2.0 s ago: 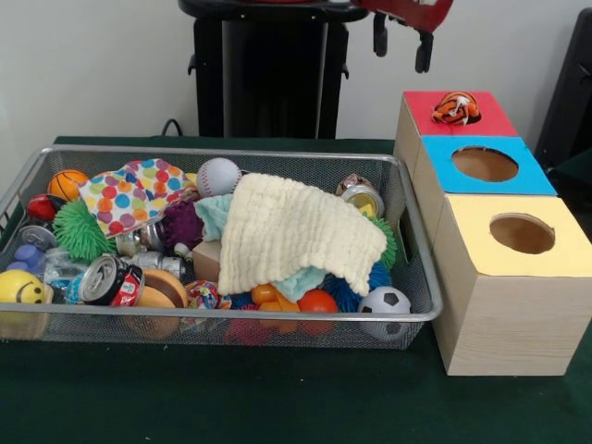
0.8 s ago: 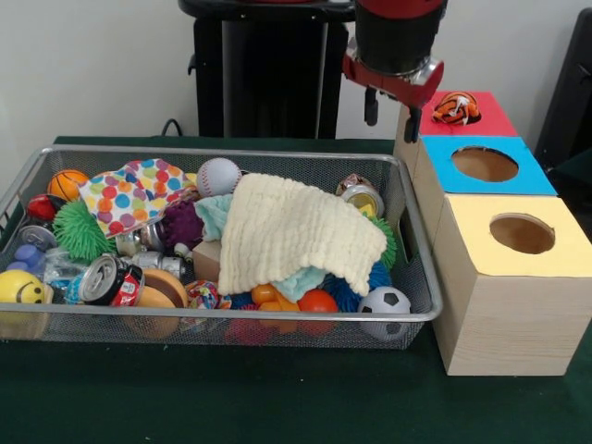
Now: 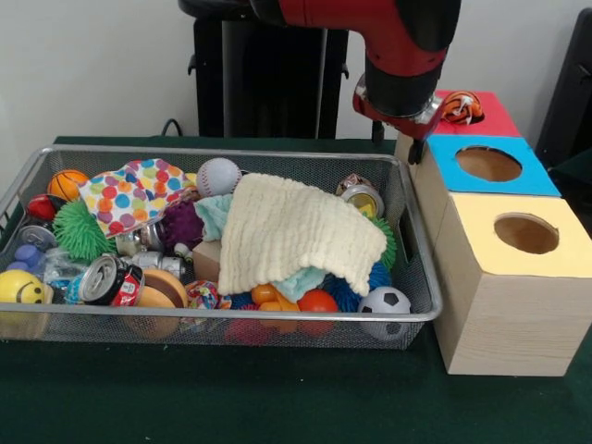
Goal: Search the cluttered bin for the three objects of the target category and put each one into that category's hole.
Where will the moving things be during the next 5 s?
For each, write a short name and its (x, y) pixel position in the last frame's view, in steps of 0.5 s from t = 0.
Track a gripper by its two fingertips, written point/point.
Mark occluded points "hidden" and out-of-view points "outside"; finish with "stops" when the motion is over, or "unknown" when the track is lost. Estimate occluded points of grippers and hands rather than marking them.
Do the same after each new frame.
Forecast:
gripper: (402, 158)/(376, 147) (425, 114)/(397, 104) (438, 86)/(408, 76) (426, 84)/(397, 73) (408, 106)/(381, 95) (406, 129)/(380, 118) (408, 129)/(382, 118) (408, 129)/(381, 119) (408, 129)/(381, 118) (413, 126)/(386, 115) (450, 123)/(422, 113)

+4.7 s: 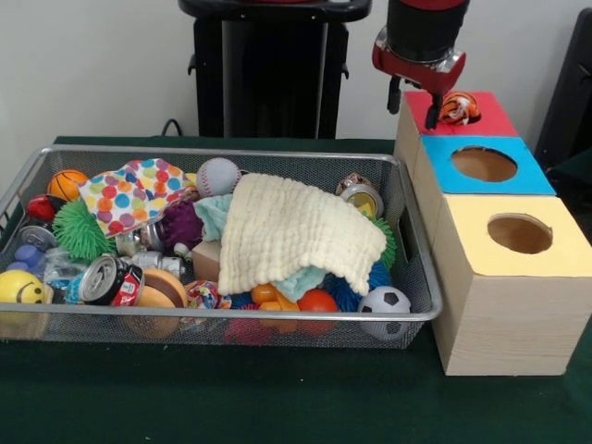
gripper: (418, 124)/(391, 113) (464, 124)/(434, 114) (461, 126)/(432, 117) (452, 129)/(423, 119) (467, 118)/(438, 108) (488, 94)/(460, 85) (470, 99)/(444, 89) stops

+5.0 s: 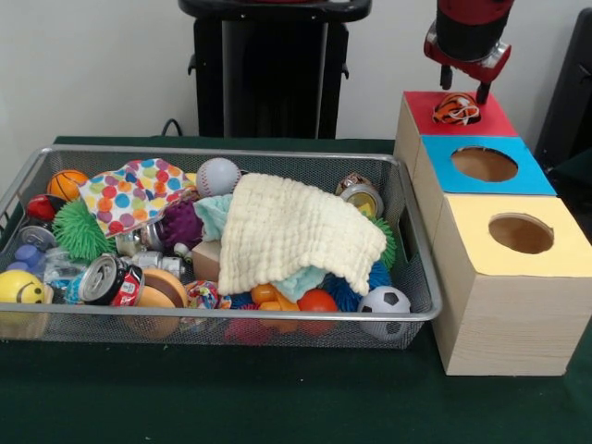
gripper: (468, 100)/(443, 89) (466, 99)/(442, 89) (461, 99)/(437, 89) (433, 94)/(408, 83) (419, 93)/(393, 81) (424, 100)/(398, 88) (431, 100)/(405, 88) (431, 100)/(405, 88) (403, 81)/(377, 67) (357, 47)/(331, 31) (369, 67)/(341, 51)

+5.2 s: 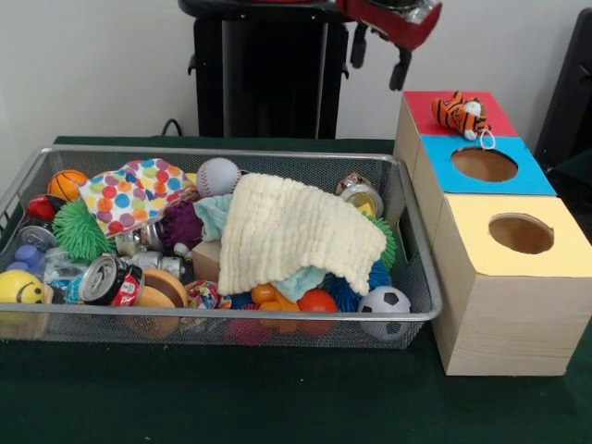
gripper: (381, 81)/(353, 66) (434, 125)/(404, 110) (465, 149)/(434, 135) (468, 166)/(436, 153) (474, 185)/(443, 172) (473, 184)/(442, 172) (476, 181)/(445, 169) (470, 168)/(440, 155) (470, 168)/(440, 156) (472, 163)/(442, 151) (477, 119)/(447, 108)

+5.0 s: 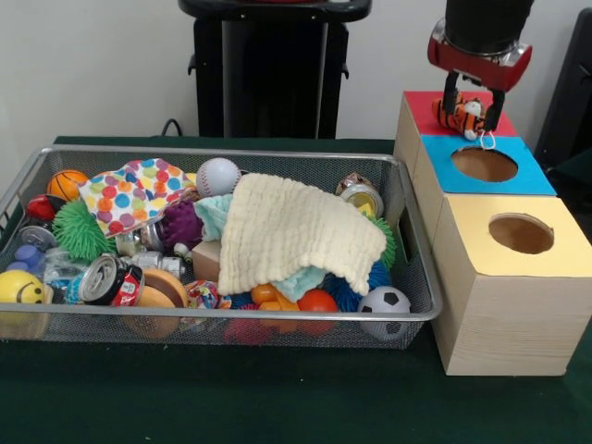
gripper: (477, 119)/(447, 108) (479, 96)/(448, 83) (469, 126)/(438, 113) (450, 155)/(421, 142) (449, 156)/(420, 143) (449, 146)/(420, 133) (466, 115)/(437, 103) (487, 100)/(459, 89) (487, 108)/(461, 97) stops

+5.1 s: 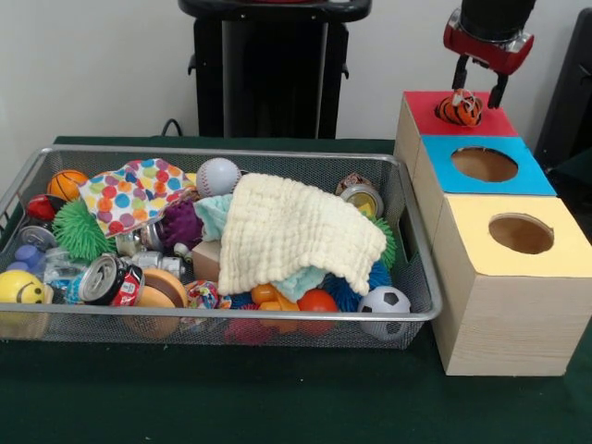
gripper: (482, 104)/(456, 93) (468, 78)/(442, 66) (464, 71)/(437, 59) (461, 77)/(435, 64) (443, 106)/(417, 93) (427, 128)/(402, 114) (427, 128)/(402, 115) (428, 127)/(403, 113) (439, 97)/(413, 84) (457, 37)/(428, 24) (459, 37)/(429, 24)

